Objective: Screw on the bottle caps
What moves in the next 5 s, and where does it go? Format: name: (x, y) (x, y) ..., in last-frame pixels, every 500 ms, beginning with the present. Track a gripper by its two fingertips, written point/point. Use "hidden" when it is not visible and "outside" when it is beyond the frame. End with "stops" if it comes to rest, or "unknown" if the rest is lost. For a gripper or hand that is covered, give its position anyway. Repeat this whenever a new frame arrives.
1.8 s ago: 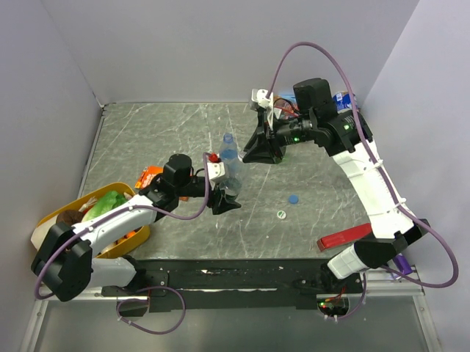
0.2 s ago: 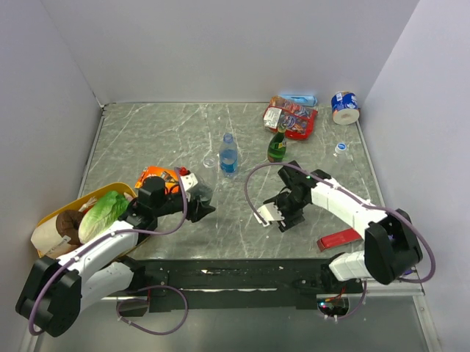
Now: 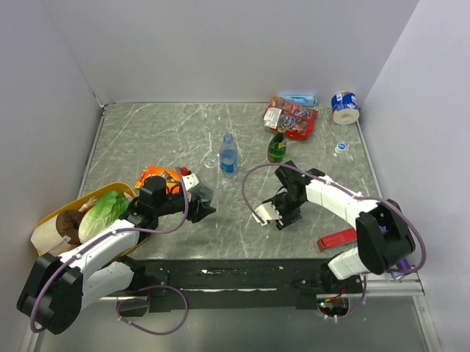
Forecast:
clear bottle with green label: (205, 185) (205, 185) (205, 185) (206, 187) (220, 204) (228, 212) (230, 214) (232, 213) (232, 211) (231, 206) (230, 195)
robot's left gripper: (209, 197)/(215, 209) (209, 197)/(215, 209) (209, 197)/(215, 209) (209, 197)/(215, 208) (223, 207)/(225, 222) (232, 208)/(231, 224) (233, 208)/(233, 224) (236, 208)/(235, 223) (236, 208)/(236, 224) (233, 207)/(235, 222) (227, 201)/(233, 214)
robot's right gripper: (284, 222)/(276, 210) (283, 220)/(276, 209) (283, 220)/(278, 212) (283, 219)/(279, 212) (276, 188)/(273, 180) (262, 200)/(257, 192) (256, 208)/(250, 200) (253, 209)/(247, 201) (252, 206)/(246, 198) (246, 197)/(243, 189) (240, 183)/(241, 176)

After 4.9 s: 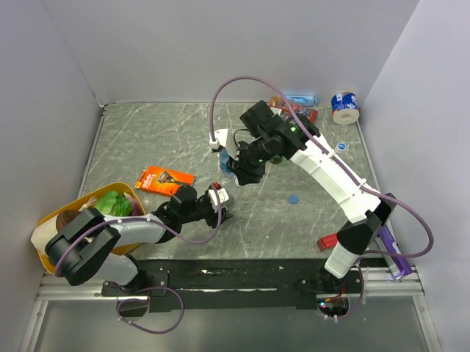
clear bottle with green label: (230, 196) (230, 194) (233, 199) (235, 206) (236, 207) (235, 207) (235, 203) (235, 191) (232, 174) (233, 193) (233, 196)
white and green cap: hidden (240, 174) (247, 185) hidden hidden hidden hidden hidden (245, 155) (251, 184) hidden
robot's left gripper: (227, 201)/(233, 214) (229, 195)/(236, 208) (233, 202)/(236, 217) (234, 206)/(234, 221) (234, 205)/(234, 220) (235, 204)/(235, 220) (235, 204)/(235, 219) (228, 183)/(235, 197) (223, 175)/(232, 186) (228, 196)/(231, 211) (229, 196)/(231, 211)
robot's right gripper: (240, 184)/(240, 176) (227, 166)/(234, 140) (271, 200)/(263, 172) (257, 206)/(245, 191) (256, 208)/(248, 200) (254, 207)/(247, 196) (256, 202)/(250, 193) (248, 180)/(250, 171) (242, 163)/(251, 144) (263, 201)/(255, 178) (255, 199)/(248, 185)

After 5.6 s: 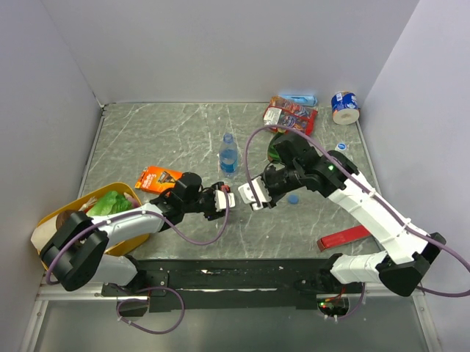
clear bottle with green label: (233, 197) (231, 167) (229, 163) (232, 175) (231, 178) (232, 174) (232, 170) (244, 166) (273, 162) (298, 168) (302, 161)
white and green cap: hidden hidden hidden (253, 163) (254, 167) (253, 161) (250, 153) (248, 152) hidden hidden hidden
robot's left gripper: (229, 196)/(231, 211) (219, 170)/(227, 182) (213, 165)/(222, 177) (219, 180)/(224, 194) (224, 181)/(227, 195) (224, 178)/(227, 193) (221, 170)/(229, 183) (219, 171)/(233, 191) (216, 178)/(229, 198) stops
robot's right gripper: (252, 195)/(249, 189) (232, 158)/(233, 156) (229, 150)/(232, 148) (267, 176)/(266, 154) (256, 177)/(255, 159) (252, 169)/(252, 160) (245, 153)/(248, 147) (253, 153)/(256, 146) (277, 146)/(281, 139) (301, 150)/(306, 144) (303, 145)/(308, 139)

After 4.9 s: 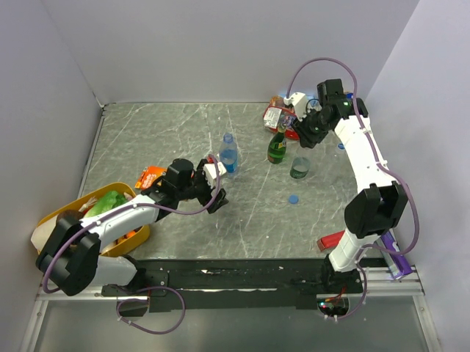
bottle with blue label: (228, 155) (228, 155) (228, 155) (228, 155) (228, 155) (228, 155) (228, 155) (228, 161) (225, 166) (226, 167) (225, 169)
robot's left gripper: (216, 181)/(228, 201) (216, 181)/(228, 201) (217, 182)/(228, 202) (216, 181)/(227, 201) (196, 166)/(214, 181) (181, 163)/(201, 174) (182, 164)/(201, 176) (200, 168)/(215, 185) (218, 170)/(229, 190) (225, 174)/(232, 192) (225, 177)/(231, 190)
robot's right gripper: (303, 145)/(308, 140) (302, 144)/(307, 138) (300, 146)/(308, 138) (299, 137)/(309, 127) (244, 138)/(254, 120) (222, 143)/(233, 127) (225, 141)/(228, 136) (228, 146)/(230, 140) (229, 153)/(230, 146) (229, 154)/(230, 147) (237, 155)/(239, 138)

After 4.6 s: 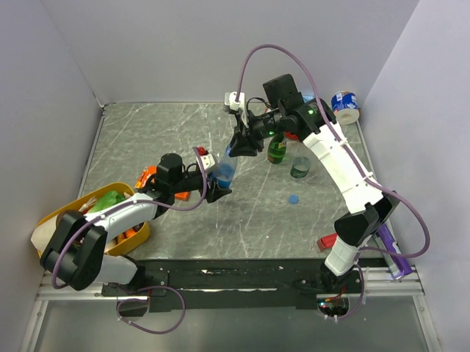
bottle with blue label: (226, 168) (224, 170) (222, 173) (221, 175) (220, 175) (220, 175) (220, 175) (221, 177) (229, 189) (231, 195) (231, 196)
robot's left gripper: (225, 175)/(232, 191) (223, 179)/(228, 192) (218, 185)/(223, 198) (213, 185)/(218, 198) (211, 187)/(217, 199) (211, 188)/(217, 199) (211, 187)/(217, 199) (213, 187)/(218, 199) (225, 190)/(227, 203) (228, 191)/(230, 205) (230, 192)/(231, 206)
robot's right gripper: (229, 154)/(229, 147) (259, 153)/(260, 138) (295, 212)/(287, 200) (297, 204)/(289, 194) (296, 204)/(289, 195) (296, 203)/(290, 195) (296, 203)/(291, 197) (289, 186)/(286, 179) (262, 180)/(258, 171) (256, 192)/(251, 183) (250, 193)/(246, 185)

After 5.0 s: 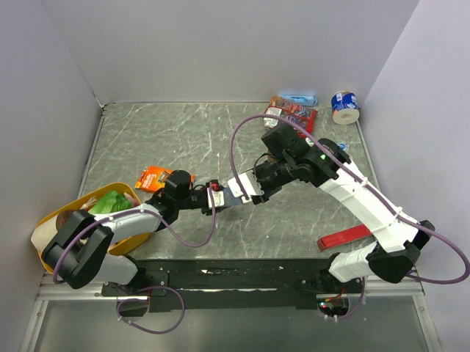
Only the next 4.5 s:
bottle with blue label: (231, 197) (231, 197) (231, 195) (229, 188) (227, 182) (226, 183) (228, 189) (230, 194) stops
robot's left gripper: (230, 192)/(231, 206) (230, 193)/(231, 207) (228, 194)/(230, 207) (224, 190)/(230, 201) (223, 189)/(229, 199) (224, 185)/(231, 196) (229, 189)/(231, 202) (229, 194)/(230, 207) (229, 193)/(230, 206) (225, 184)/(229, 196)
robot's right gripper: (250, 193)/(246, 185) (249, 193)/(244, 185) (244, 192)/(241, 183) (237, 176)/(238, 167) (235, 173)/(237, 163) (243, 170)/(246, 149) (257, 189)/(245, 166) (255, 200)/(241, 186) (250, 197)/(241, 189) (241, 180)/(236, 171)

